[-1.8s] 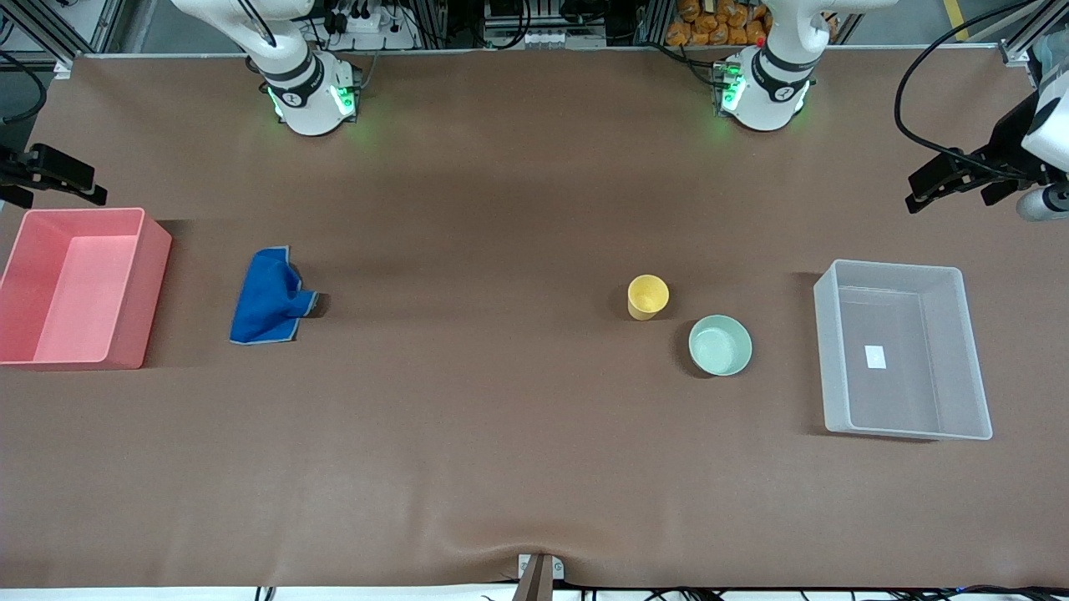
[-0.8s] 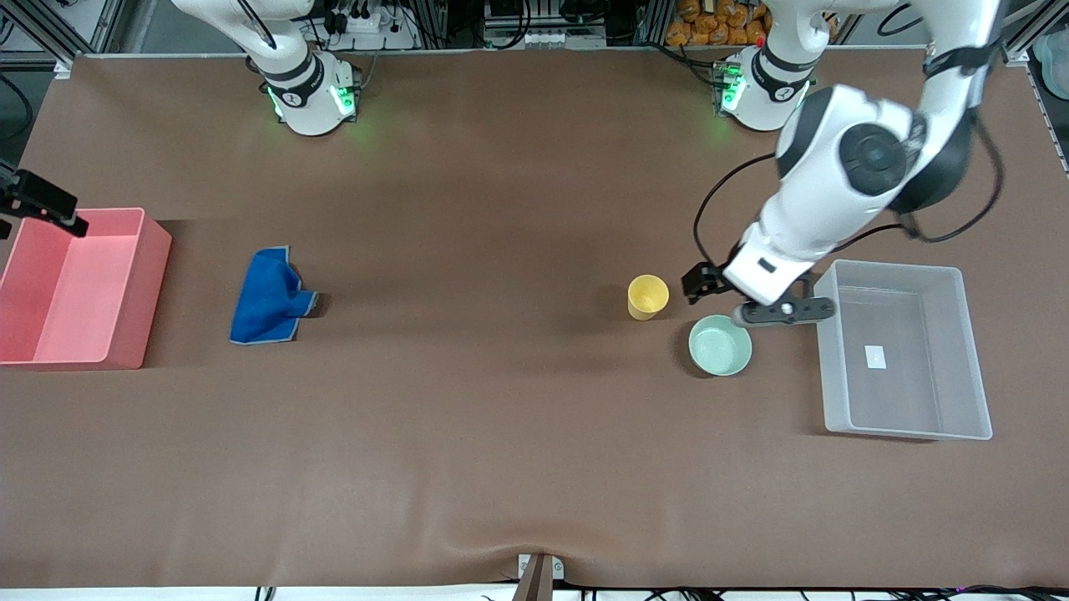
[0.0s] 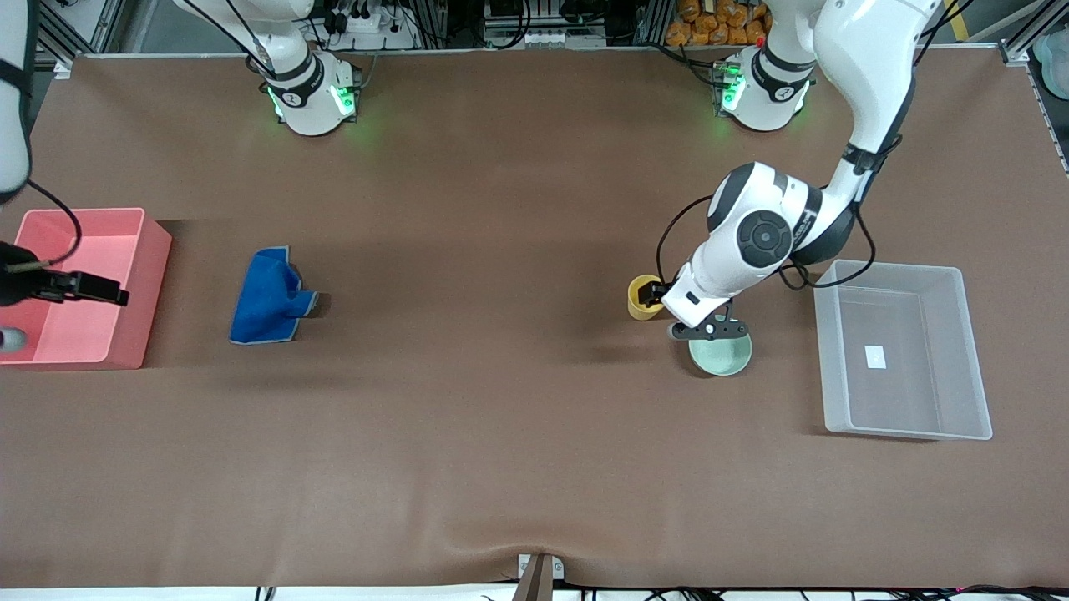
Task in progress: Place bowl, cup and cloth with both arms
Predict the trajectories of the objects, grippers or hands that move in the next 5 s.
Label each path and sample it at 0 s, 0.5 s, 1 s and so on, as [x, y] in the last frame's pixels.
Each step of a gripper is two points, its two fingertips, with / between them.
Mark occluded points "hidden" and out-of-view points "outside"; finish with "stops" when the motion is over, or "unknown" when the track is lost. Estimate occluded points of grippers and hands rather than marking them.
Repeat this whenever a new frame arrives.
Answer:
yellow cup: [648, 297] [649, 297] [652, 302] [707, 307] [777, 308] [817, 309] [857, 310] [878, 311] stops
blue cloth: [271, 297] [271, 297] [271, 297] [271, 297] [271, 297] hidden hidden hidden hidden [219, 298] [130, 252]
robot's left gripper: [648, 302]/[693, 302] [656, 297]/[677, 297] [665, 301]/[666, 301] [713, 312]/[715, 312] [817, 310]/[819, 311] [893, 316]/[895, 317] [913, 320]/[915, 321] [893, 317]/[894, 318] [884, 318]/[909, 329] [868, 324]/[916, 334] [804, 337]/[851, 338]
robot's right gripper: [68, 298]/[126, 300] [124, 304]/[177, 304] [189, 314]/[239, 314] [244, 314]/[292, 315] [246, 305]/[293, 305] [262, 312]/[308, 315] [272, 302]/[311, 306] [289, 301]/[294, 301] [273, 307]/[275, 307] [205, 305]/[208, 306] [93, 239]/[96, 240]

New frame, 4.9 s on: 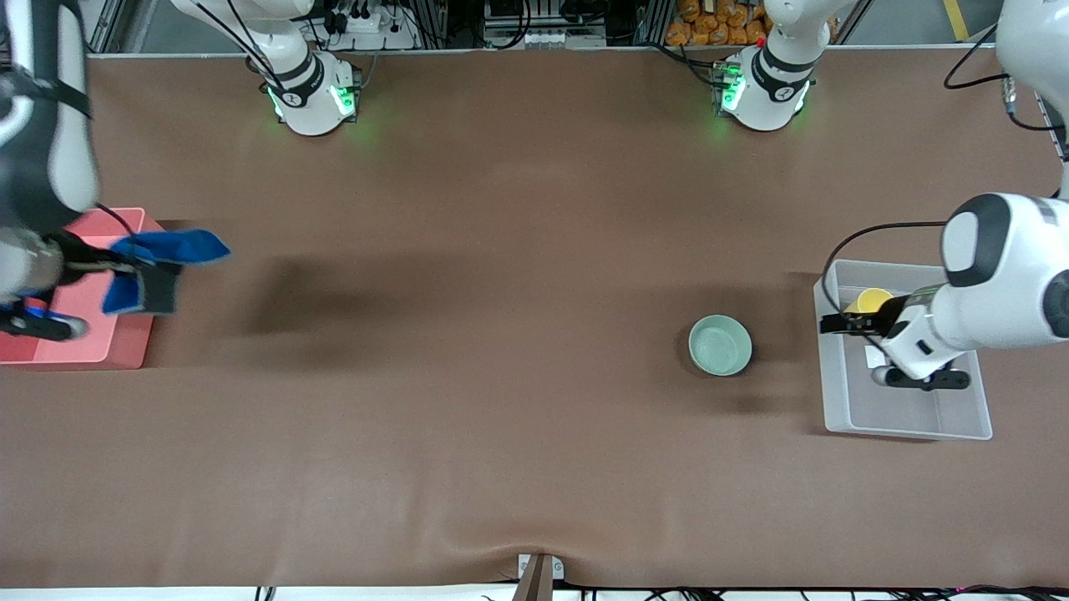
mint green bowl: [720, 346] [720, 346] [720, 346] [720, 346] [720, 346] [723, 351] [795, 358] [879, 364] [901, 362] [893, 368] [882, 373]
blue cloth: [159, 269] [60, 210] [30, 195] [26, 220] [28, 241] [50, 281] [74, 299] [99, 312] stops
robot's left gripper: [824, 329]/[872, 331] [763, 345]/[809, 346] [743, 349]/[786, 351] [740, 348]/[766, 350] [739, 349]/[755, 350] [749, 352]/[750, 352] [813, 368]/[814, 368] [911, 370]/[912, 370] [935, 370]/[936, 370] [928, 371]/[929, 372] [916, 371]/[924, 373]
robot's right gripper: [126, 258]/[128, 258] [16, 193]/[19, 193] outside outside outside [12, 267]/[15, 267] [57, 298]/[59, 298] [75, 307]/[88, 304] [41, 318]/[88, 305] [54, 335]/[108, 332] [99, 318]/[155, 325]

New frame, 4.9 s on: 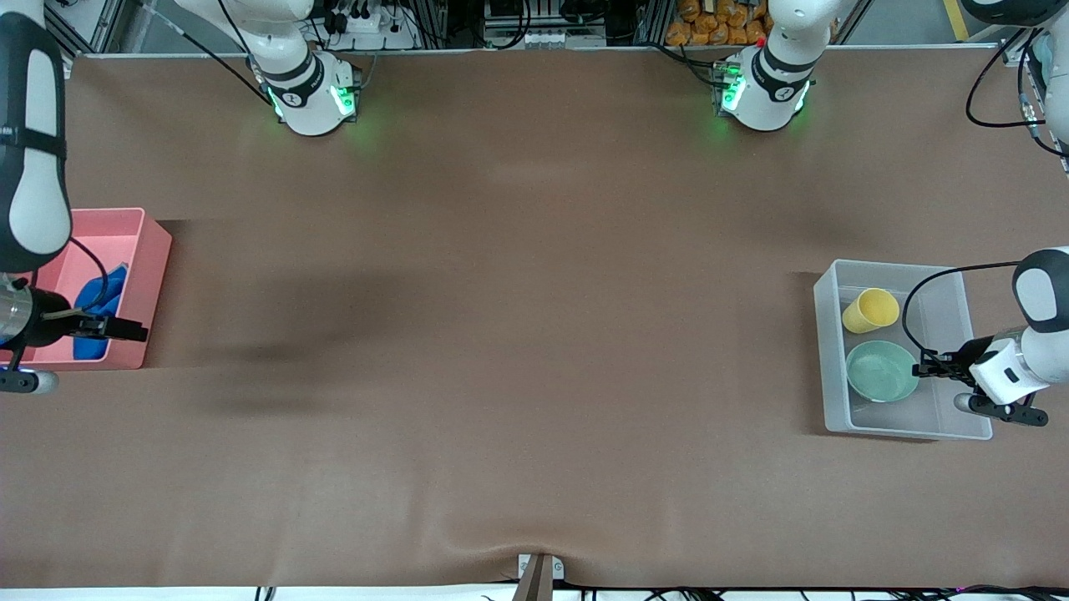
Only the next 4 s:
robot's left gripper: [916, 372]/[920, 372] [924, 375]/[958, 382] [962, 368]/[1024, 383] [961, 333]/[1029, 347] [942, 313]/[1004, 311] [930, 284]/[1001, 274] [927, 259]/[998, 246] [913, 225]/[980, 214] [906, 207]/[973, 196]
robot's right gripper: [89, 330]/[143, 335] [101, 266]/[157, 274] [44, 176]/[107, 181] [39, 200]/[104, 197] [36, 203]/[102, 197] [32, 212]/[99, 205] stops

